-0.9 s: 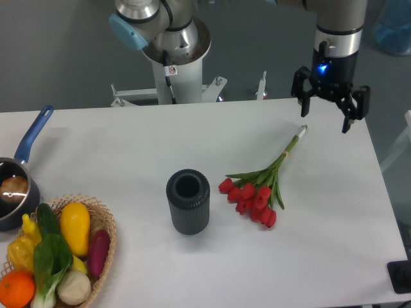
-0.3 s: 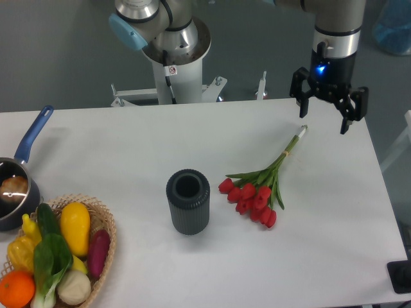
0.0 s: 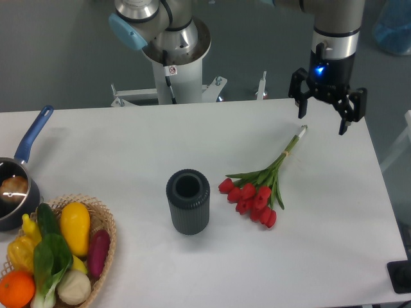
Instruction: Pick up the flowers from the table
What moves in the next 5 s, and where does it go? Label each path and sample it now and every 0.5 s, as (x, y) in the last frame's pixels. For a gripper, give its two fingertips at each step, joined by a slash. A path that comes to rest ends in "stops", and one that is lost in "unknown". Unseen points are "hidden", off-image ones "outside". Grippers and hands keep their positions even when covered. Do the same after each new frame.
gripper: (341, 132)/(303, 117) (334, 140)/(297, 124) (329, 144)/(292, 129) (314, 147)/(280, 130) (302, 150)/(270, 132) (290, 159)/(261, 139) (287, 173)/(261, 151) (286, 184)/(261, 162) (290, 184)/(265, 162) (285, 187)/(259, 166) (282, 188)/(258, 168)

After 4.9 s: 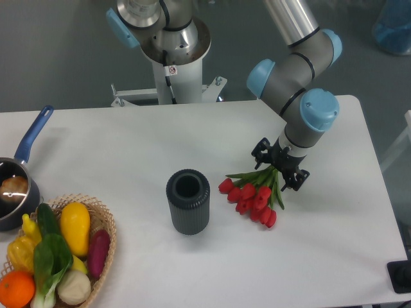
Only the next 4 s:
red tulip bouquet: (261, 184) (261, 184) (263, 185) (265, 187) (269, 191) (269, 198) (276, 198) (283, 191) (287, 185)
gripper: (283, 188)/(258, 167) (279, 186)/(261, 171) (276, 183)/(267, 175) (279, 183)/(269, 176) (281, 185)/(272, 178) (286, 186)/(276, 179) (288, 194)/(275, 187) (298, 183)/(283, 175) (301, 180)/(286, 173)

